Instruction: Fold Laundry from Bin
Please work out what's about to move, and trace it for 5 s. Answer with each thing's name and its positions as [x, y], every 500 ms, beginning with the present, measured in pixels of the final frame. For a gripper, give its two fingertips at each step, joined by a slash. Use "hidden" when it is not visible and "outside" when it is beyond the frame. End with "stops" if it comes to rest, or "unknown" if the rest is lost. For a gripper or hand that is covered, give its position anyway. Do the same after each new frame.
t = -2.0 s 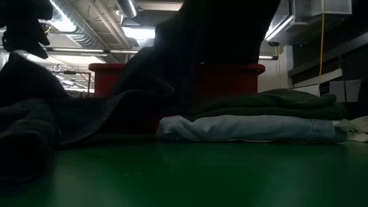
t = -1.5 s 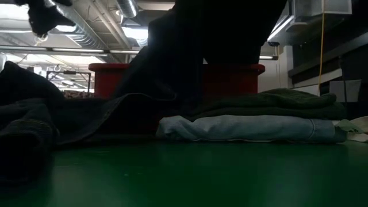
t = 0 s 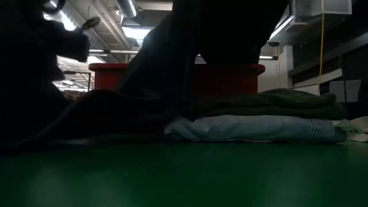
dark blue jeans: [144, 83] [161, 74] [175, 71] [184, 79] [184, 89] [190, 132] stops
left gripper: [40, 103]/[33, 103] [8, 68]/[2, 67] outside outside outside [37, 25]/[35, 20] [53, 45]/[49, 43] [109, 53]/[105, 51] [122, 58]/[119, 57] [89, 72]/[85, 71] [56, 86]/[51, 85]
right gripper: outside outside outside outside outside outside outside outside [324, 28]/[340, 30] [319, 31]/[335, 32] [314, 33]/[331, 34]

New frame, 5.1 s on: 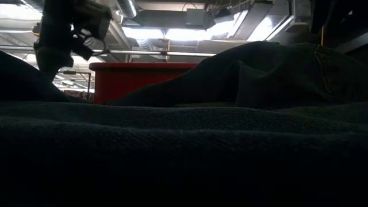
dark blue jeans: [190, 132] [190, 132] [189, 130] [187, 125] [185, 121] [185, 121] [184, 123] [184, 122] [184, 121] [182, 118] [181, 118]
left gripper: [49, 89]/[44, 88] [45, 81]/[40, 80] [51, 62]/[46, 62] [74, 29]/[69, 29] [87, 11]/[82, 11] [87, 12]/[82, 12] [87, 12]/[82, 12] outside outside outside outside
right gripper: [313, 33]/[330, 35] [307, 34]/[323, 35] [307, 40]/[321, 40] [316, 54]/[329, 55] [320, 57]/[329, 58] [325, 62]/[331, 63] [329, 79]/[335, 80] [327, 79]/[333, 79] [325, 78]/[331, 79] [328, 83]/[333, 84] [320, 84]/[325, 85]

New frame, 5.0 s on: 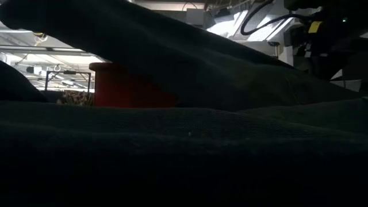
dark blue jeans: [181, 118] [180, 120] [179, 122] [178, 127] [177, 132] [177, 137] [178, 137] [182, 141] stops
left gripper: outside outside outside outside outside [55, 20]/[50, 19] [41, 17]/[36, 17] outside [153, 8]/[149, 10] [161, 11]/[157, 13] [162, 11]/[158, 13]
right gripper: [320, 84]/[325, 85] [310, 86]/[322, 87] [307, 88]/[322, 90] [305, 86]/[318, 86] [290, 79]/[300, 76] [272, 69]/[278, 70] [232, 48]/[238, 48] [191, 19]/[199, 23] [174, 2]/[183, 4] [181, 9]/[187, 13] [169, 15]/[175, 22]

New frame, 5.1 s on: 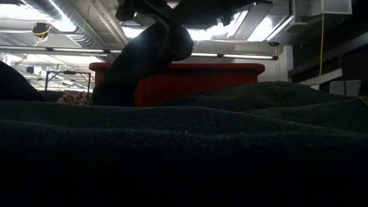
left gripper: [162, 11]/[158, 13] [162, 11]/[158, 13] [162, 11]/[158, 13] [163, 11]/[158, 13] [163, 11]/[159, 13] [165, 12]/[161, 14] [167, 9]/[160, 13] [163, 5]/[153, 10] [123, 27]/[116, 27] [93, 46]/[89, 44] [117, 55]/[111, 54]
right gripper: [166, 17]/[173, 24] outside outside outside [159, 29]/[173, 31] [165, 33]/[174, 35] [171, 29]/[177, 31] [173, 17]/[178, 18] [170, 5]/[176, 6] outside outside

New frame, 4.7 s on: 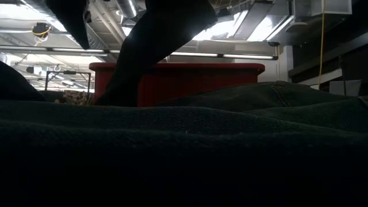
left gripper: [89, 49]/[85, 48] [132, 59]/[123, 59] [153, 69]/[135, 71] [142, 67]/[129, 69] [145, 62]/[135, 65] [154, 61]/[145, 64] [141, 46]/[135, 47] [139, 55]/[132, 56] [146, 90]/[136, 90] [126, 109]/[107, 112] [113, 110]/[107, 112]
right gripper: outside outside outside outside outside outside [178, 16]/[183, 17] [213, 32]/[218, 33] [228, 42]/[233, 43] stops

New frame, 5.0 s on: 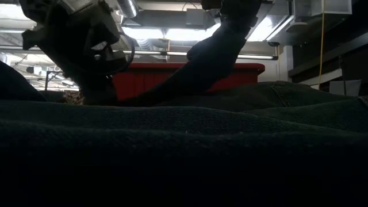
left gripper: [113, 110]/[107, 112] [74, 108]/[67, 109] [46, 108]/[40, 109] [34, 109]/[27, 109] [30, 109]/[22, 109] [28, 107]/[14, 106] [48, 102]/[36, 101] [92, 100]/[82, 98] [93, 114]/[76, 113] [95, 114]/[81, 113] [109, 105]/[100, 103]
right gripper: [228, 42]/[233, 43] [200, 36]/[205, 38] [185, 44]/[190, 46] [181, 60]/[186, 62] [179, 71]/[186, 72] [186, 79]/[195, 81] [189, 60]/[193, 60] [175, 63]/[179, 63] [174, 87]/[186, 88] [170, 105]/[184, 105] [171, 92]/[182, 93]

